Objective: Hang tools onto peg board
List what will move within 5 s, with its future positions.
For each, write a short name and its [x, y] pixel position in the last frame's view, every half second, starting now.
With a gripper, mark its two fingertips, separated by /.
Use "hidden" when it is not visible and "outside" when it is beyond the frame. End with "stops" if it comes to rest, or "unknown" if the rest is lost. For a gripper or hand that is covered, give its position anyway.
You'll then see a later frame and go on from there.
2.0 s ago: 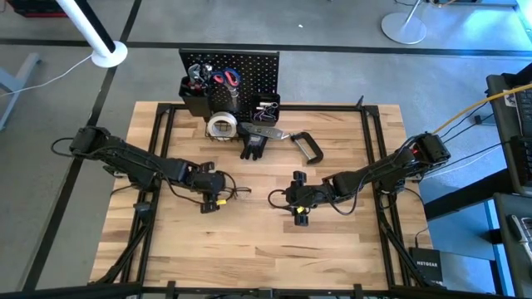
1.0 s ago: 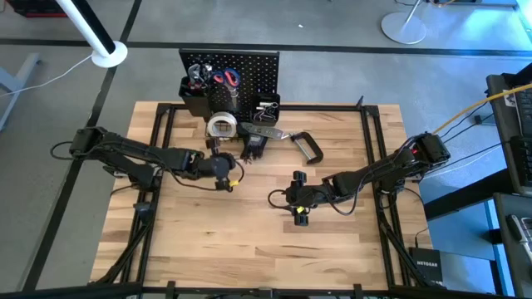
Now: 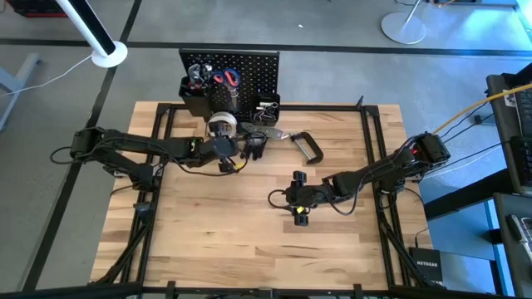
clear safety glasses: [236, 139] [235, 137] [229, 132] [223, 132] stops
robot's left gripper: [235, 140]/[235, 141] [236, 137]/[236, 137] [242, 127]/[242, 127] [240, 122]/[241, 126] [236, 127]/[239, 138] [227, 166]/[228, 178] [222, 194]/[223, 205] stops
robot's right gripper: [282, 208]/[282, 195] [282, 208]/[282, 195] [282, 208]/[282, 195] [282, 208]/[282, 195] [282, 208]/[282, 195] [282, 208]/[282, 194] [286, 187]/[289, 174] [300, 152]/[308, 143] [298, 157]/[305, 150] [300, 157]/[303, 154] [303, 157]/[304, 156]

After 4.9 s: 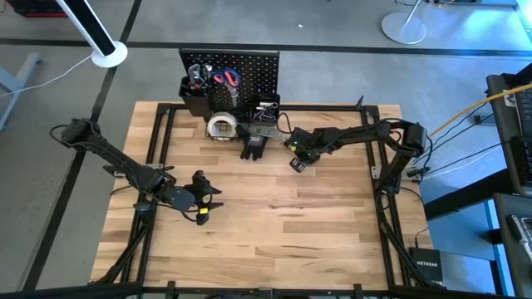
black C-clamp: [305, 147] [308, 148] [311, 158] [279, 182] [264, 203] [262, 206] [260, 205] [257, 205] [256, 203] [251, 203] [246, 187]
robot's left gripper: [222, 193]/[224, 203] [222, 193]/[224, 203] [222, 193]/[224, 203] [228, 191]/[229, 202] [244, 193]/[243, 203] [243, 200]/[241, 210] [246, 204]/[244, 215] [249, 204]/[247, 214] [250, 205]/[249, 213] [246, 203]/[245, 208] [237, 187]/[237, 192]
robot's right gripper: [302, 157]/[303, 155] [308, 161]/[309, 159] [313, 167]/[314, 165] [285, 194]/[285, 192] [271, 212]/[270, 210] [270, 213]/[269, 211] [265, 212]/[265, 210] [264, 213]/[264, 211] [263, 212]/[263, 209] [273, 209]/[272, 199] [280, 199]/[280, 189]

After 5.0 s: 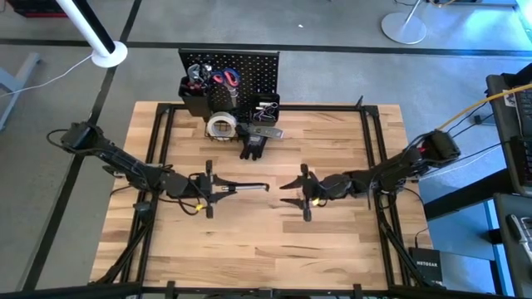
black C-clamp: [246, 187] [248, 190] [247, 185] [246, 187] [246, 187] [256, 176] [248, 161] [233, 137] [235, 163] [247, 164] [254, 170]
robot's left gripper: [237, 187]/[237, 192] [237, 188]/[237, 193] [236, 183]/[236, 188] [236, 184]/[235, 189] [235, 178]/[235, 190] [216, 172]/[218, 185] [217, 173]/[219, 186] [211, 171]/[214, 182] [212, 166]/[216, 179] [218, 168]/[221, 180] [241, 163]/[243, 177]
robot's right gripper: [280, 199]/[280, 189] [275, 190]/[274, 179] [270, 192]/[270, 181] [262, 192]/[261, 186] [262, 187]/[262, 184] [257, 178]/[257, 176] [244, 161]/[244, 160] [226, 139]/[227, 137] [229, 163]/[229, 161] [258, 170]/[258, 168] [276, 167]/[276, 165]

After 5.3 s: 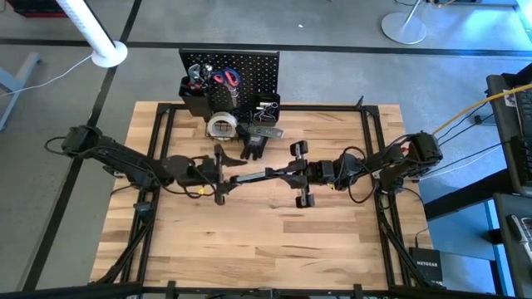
black C-clamp: [255, 176] [256, 173] [254, 173] [251, 174] [245, 171] [240, 169] [238, 170] [240, 174] [240, 174] [239, 167] [236, 154]
robot's left gripper: [247, 165]/[248, 180] [245, 175]/[244, 190] [245, 169]/[245, 185] [246, 172]/[246, 181] [244, 175]/[244, 178] [230, 169]/[230, 172] [228, 171]/[228, 174] [229, 173]/[229, 177] [229, 174]/[229, 177] [229, 169]/[229, 173] [216, 158]/[217, 170]
robot's right gripper: [278, 170]/[278, 168] [278, 169]/[278, 167] [277, 170]/[276, 168] [271, 173]/[270, 171] [269, 176]/[269, 169] [263, 182]/[262, 166] [270, 183]/[269, 168] [261, 183]/[261, 168] [254, 180]/[254, 170] [254, 175]/[255, 170] [255, 163]/[256, 158]

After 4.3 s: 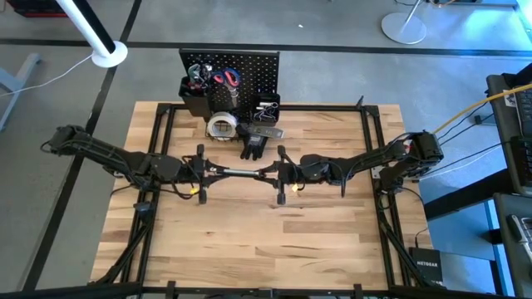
black C-clamp: [240, 173] [237, 159] [234, 146] [231, 133] [230, 135] [228, 140] [228, 140] [227, 139] [226, 138] [226, 135] [225, 133]
robot's left gripper: [229, 172]/[229, 175] [226, 162]/[228, 172] [207, 155]/[209, 165] [210, 156]/[213, 166] [212, 157]/[214, 168] [214, 147]/[217, 156] [229, 136]/[230, 145] [230, 141]/[230, 142] [224, 137]/[224, 138] [221, 130]/[221, 131] [224, 125]/[224, 129]
robot's right gripper: [254, 176]/[255, 172] [255, 170]/[255, 166] [255, 145]/[256, 141] [243, 136]/[244, 133] [244, 137]/[245, 134] [242, 145]/[242, 142] [241, 146]/[242, 142] [241, 146]/[242, 142] [241, 154]/[244, 141] [252, 173]/[253, 159] [254, 181]/[255, 167]

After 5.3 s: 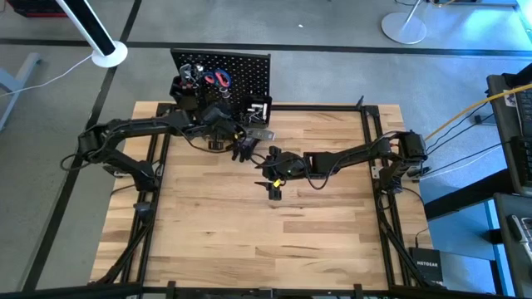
robot's left gripper: [226, 120]/[226, 128] [225, 129]/[226, 138] [214, 140]/[215, 143] [207, 149]/[207, 149] [204, 153]/[204, 153] stops
robot's right gripper: [255, 182]/[256, 169] [258, 181]/[258, 167] [284, 161]/[285, 154] [314, 151]/[314, 151] [325, 156]/[325, 155] [330, 156]/[330, 156] [329, 159]/[329, 158] [330, 155]/[330, 155] [329, 161]/[329, 161] stops

